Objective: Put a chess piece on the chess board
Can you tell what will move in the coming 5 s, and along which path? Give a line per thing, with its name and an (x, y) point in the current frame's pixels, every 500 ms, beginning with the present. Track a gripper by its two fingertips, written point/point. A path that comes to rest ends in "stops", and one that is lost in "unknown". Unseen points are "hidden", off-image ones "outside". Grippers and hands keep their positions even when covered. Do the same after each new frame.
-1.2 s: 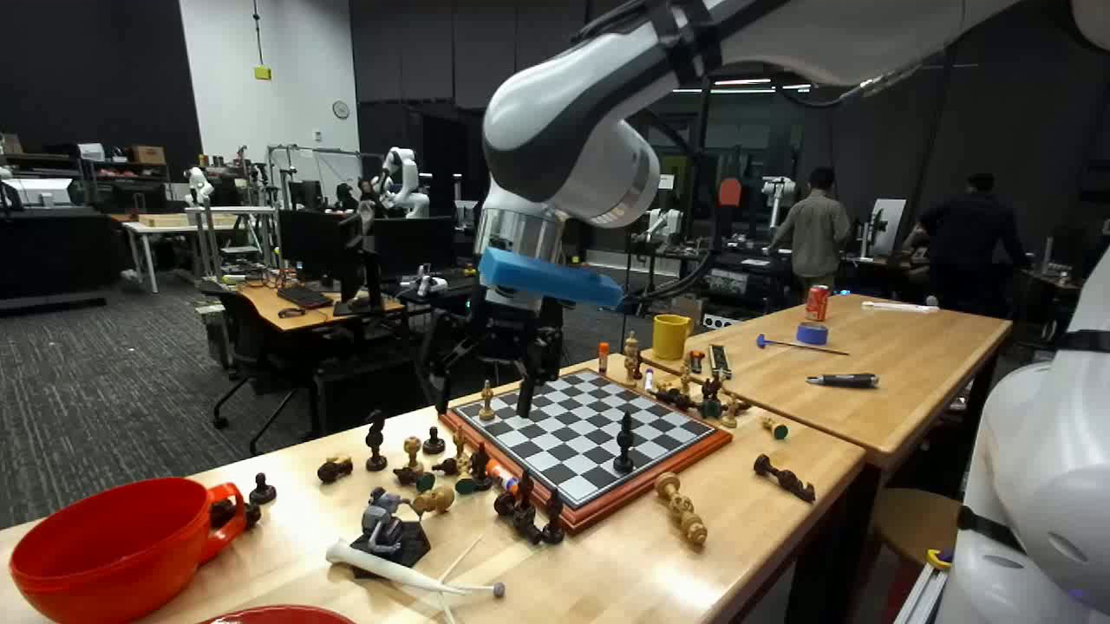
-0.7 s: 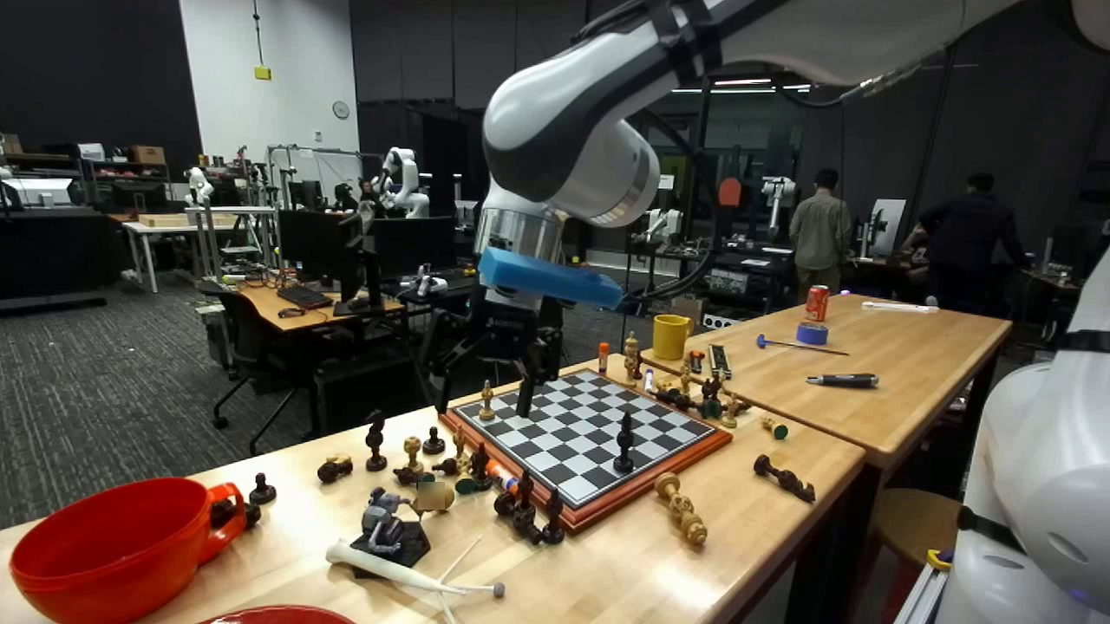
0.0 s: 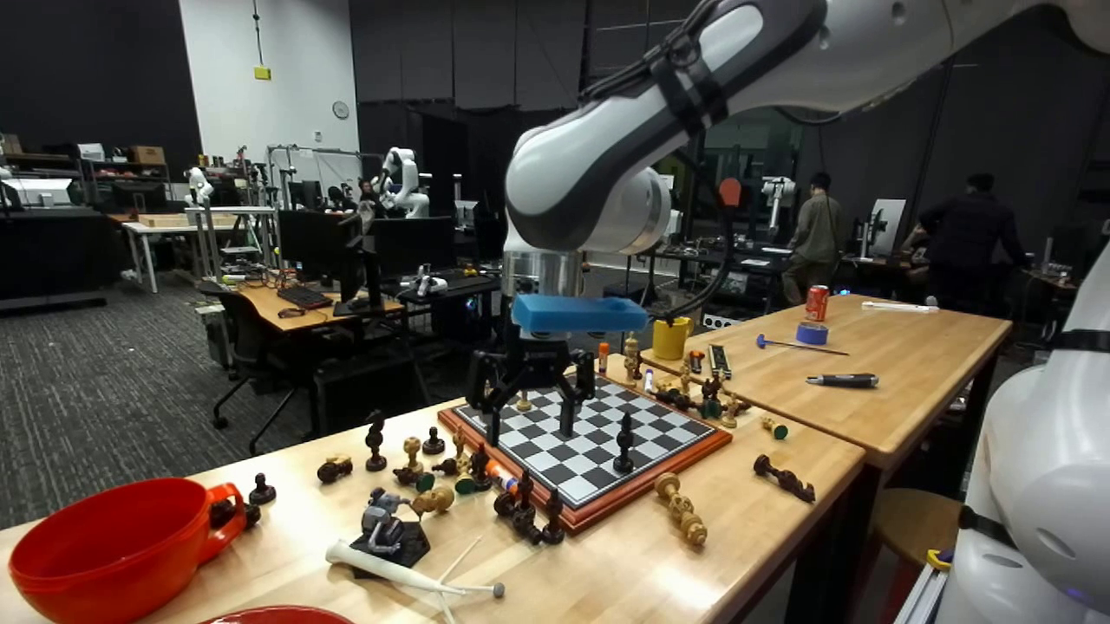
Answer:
gripper: (561, 437)/(494, 446) (583, 476)/(518, 491) (574, 485)/(511, 500) (568, 500)/(534, 508) (550, 502)/(549, 502) (554, 478)/(539, 481) (584, 486)/(535, 498) (570, 498)/(544, 505) (558, 503)/(557, 504) (563, 500)/(550, 503) (579, 491)/(531, 502)

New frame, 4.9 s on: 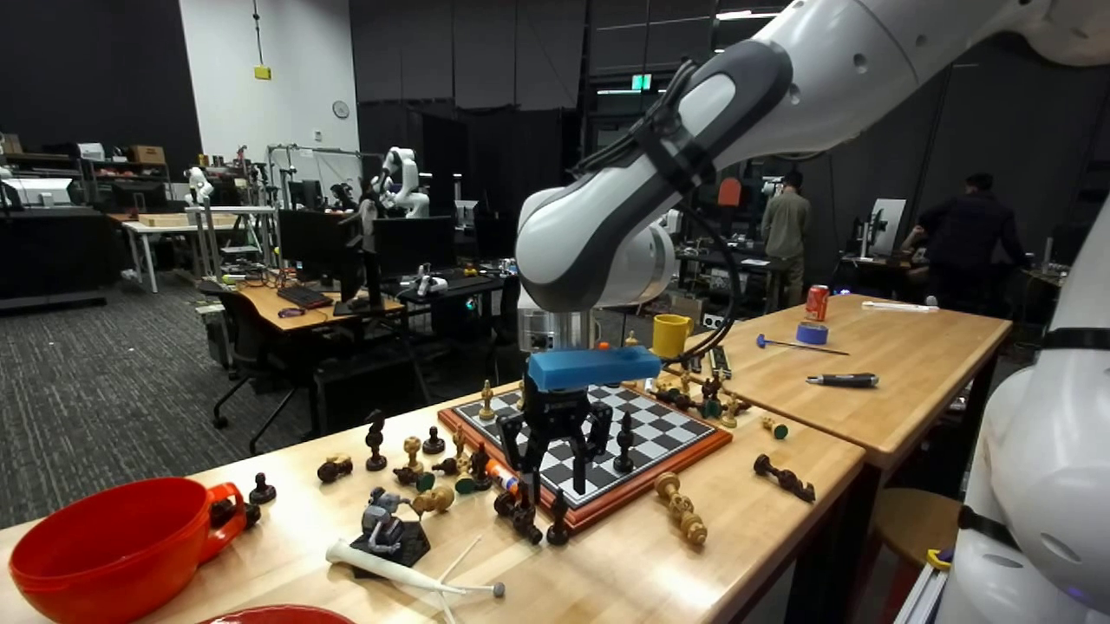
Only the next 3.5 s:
black chess bishop: (558, 518) (558, 518) (558, 517) (555, 499) (552, 468) (558, 450) (562, 459) (560, 459)
gripper: (576, 494)/(536, 503) (580, 490)/(526, 503) (567, 506)/(550, 510) (562, 492)/(547, 495) (558, 457)/(542, 459) (567, 442)/(552, 444) (570, 448)/(555, 450) (572, 441)/(541, 447)

